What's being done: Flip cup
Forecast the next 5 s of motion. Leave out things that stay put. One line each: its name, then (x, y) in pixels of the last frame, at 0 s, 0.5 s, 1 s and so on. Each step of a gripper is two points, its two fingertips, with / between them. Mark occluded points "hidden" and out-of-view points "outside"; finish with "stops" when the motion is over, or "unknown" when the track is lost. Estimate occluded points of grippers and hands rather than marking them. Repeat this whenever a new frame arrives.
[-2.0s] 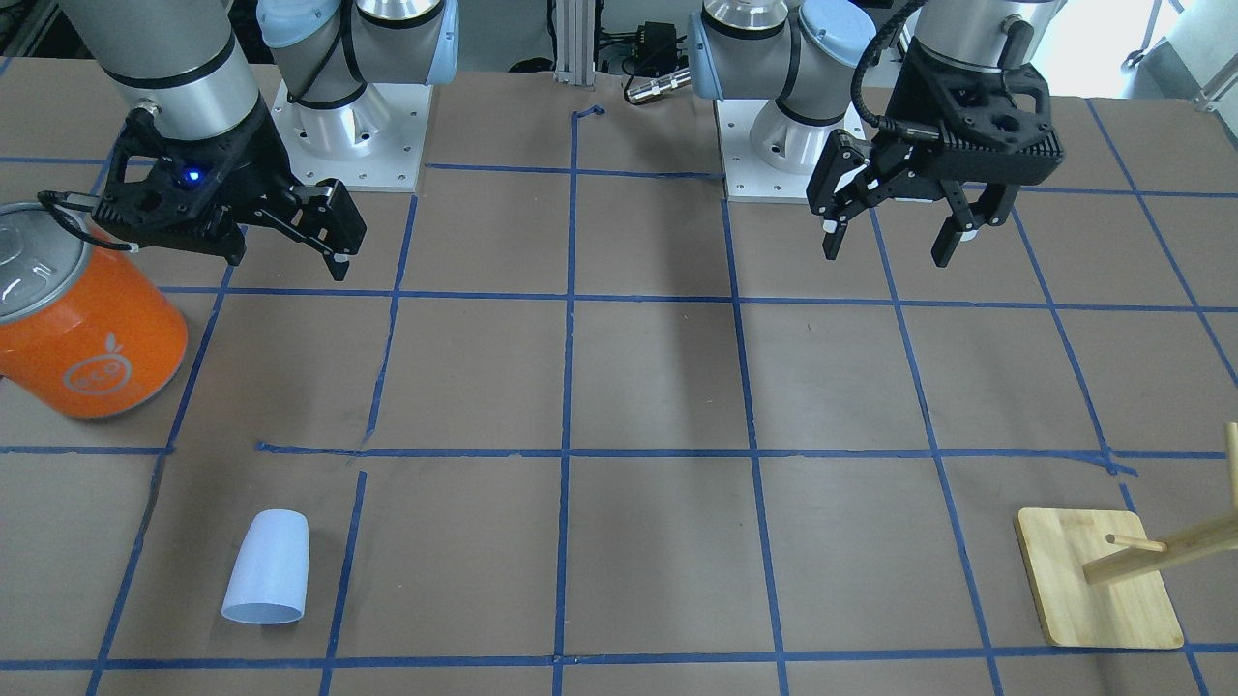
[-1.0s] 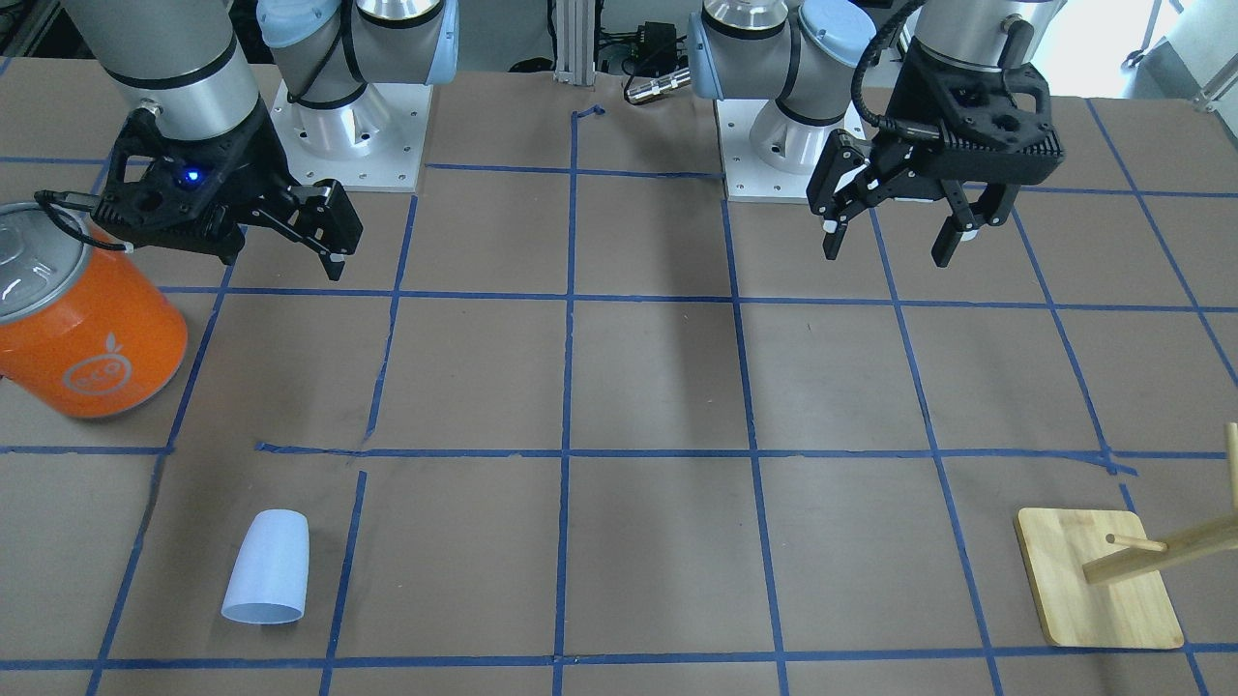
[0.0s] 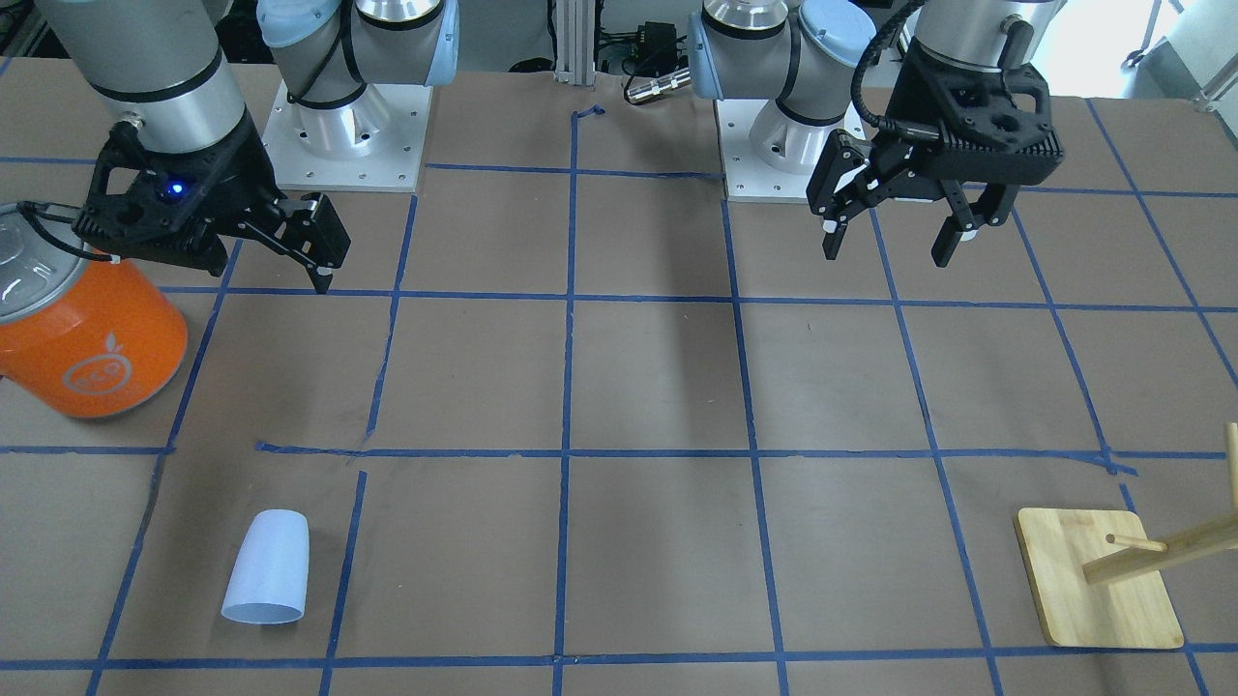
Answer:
light blue cup: (267, 568) (267, 568) (267, 568) (267, 568) (268, 568) (281, 577) (325, 588) (540, 555) (582, 524) (621, 493) (643, 475)
robot's right gripper: (318, 298)/(222, 282) (280, 374)/(193, 353) (279, 509)/(193, 495) (295, 563)/(211, 558) (310, 583)/(230, 579) (306, 594)/(237, 591) (362, 601)/(286, 614) (570, 537)/(513, 578) (653, 471)/(643, 524) (656, 458)/(666, 509) (651, 451)/(661, 501)

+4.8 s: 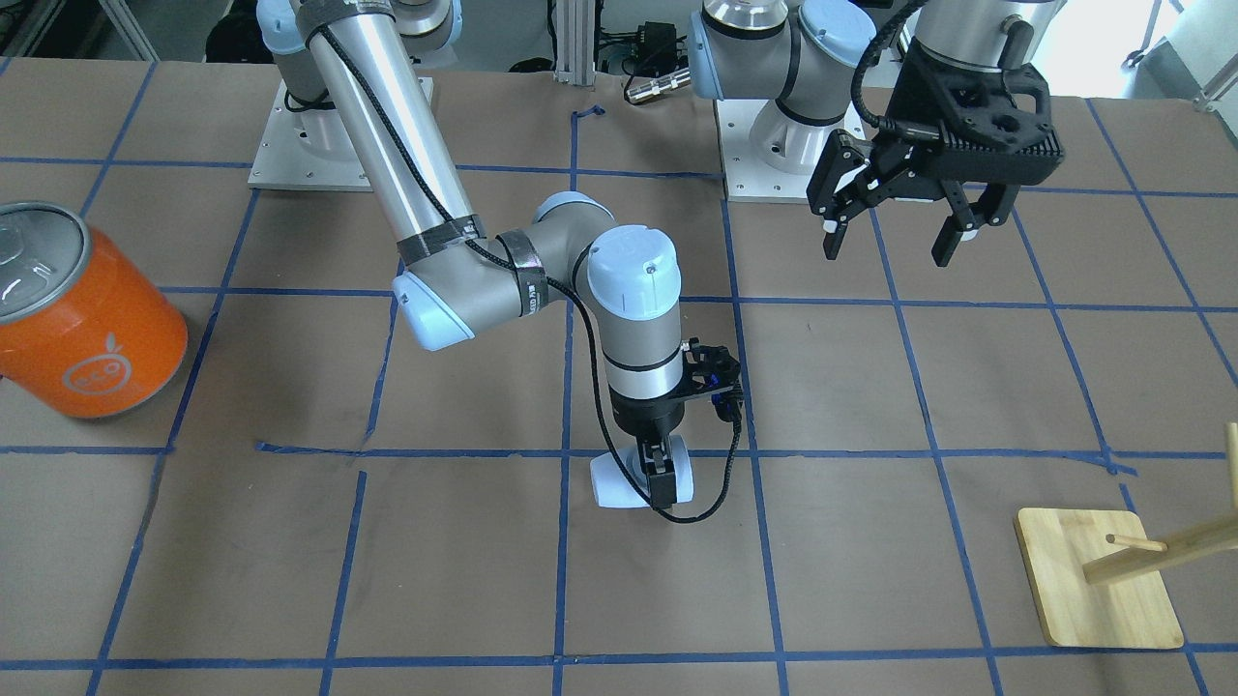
light blue cup: (642, 476) (643, 474) (645, 476) (650, 483) (650, 483) (650, 483) (650, 483) (649, 485) (647, 486) (668, 495) (741, 519)
robot's left gripper: (932, 261)/(832, 256) (932, 261)/(832, 255) (932, 261)/(832, 255) (932, 261)/(832, 255) (932, 271)/(833, 265) (911, 327)/(825, 321) (839, 404)/(768, 398) (769, 467)/(709, 457) (681, 465)/(639, 456) (641, 469)/(627, 468) (665, 492)/(662, 492)
robot's right gripper: (652, 452)/(662, 503) (654, 450)/(664, 500) (657, 445)/(668, 503) (661, 442)/(662, 503) (579, 465)/(539, 531) (392, 494)/(297, 528) (307, 418)/(206, 414) (325, 361)/(231, 345) (331, 345)/(237, 329) (331, 316)/(237, 300) (330, 312)/(235, 296)

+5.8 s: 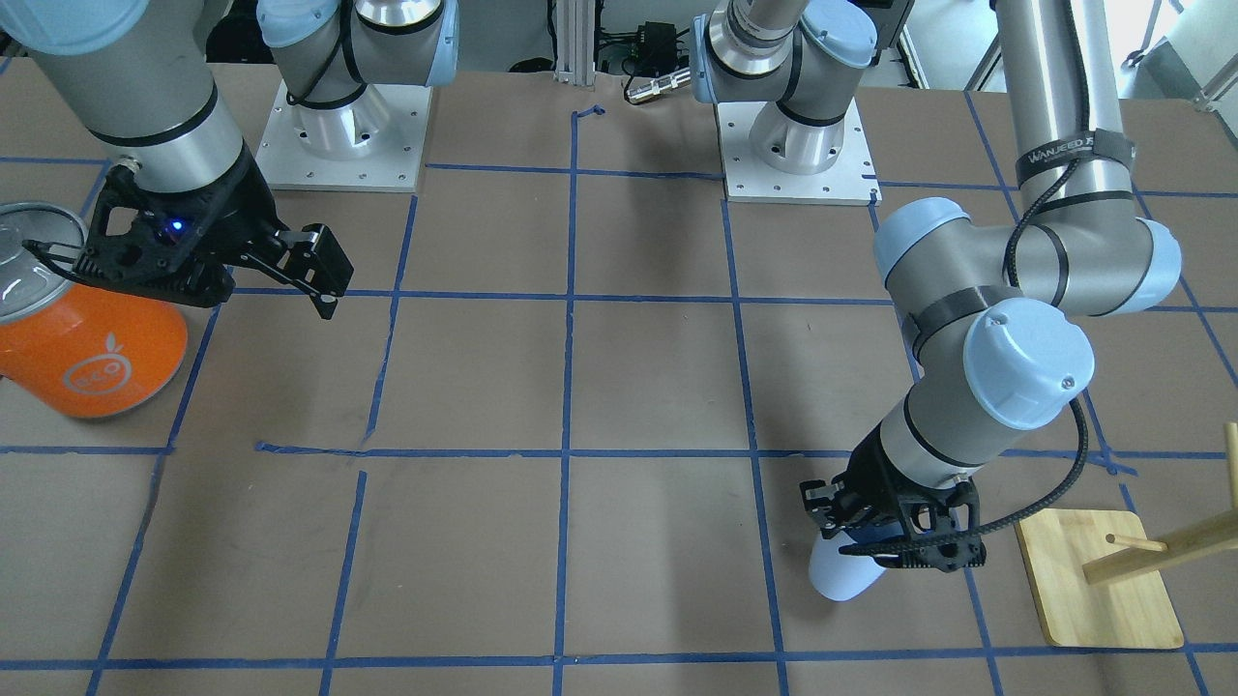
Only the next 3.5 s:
light blue cup: (851, 557) (889, 552) stops
robot's left gripper: (849, 529)/(845, 529) (876, 522)/(872, 522) (881, 519)/(864, 517) (939, 503)/(854, 494) (976, 379)/(875, 369) (957, 259)/(857, 256) (919, 241)/(823, 243) (920, 251)/(823, 253)

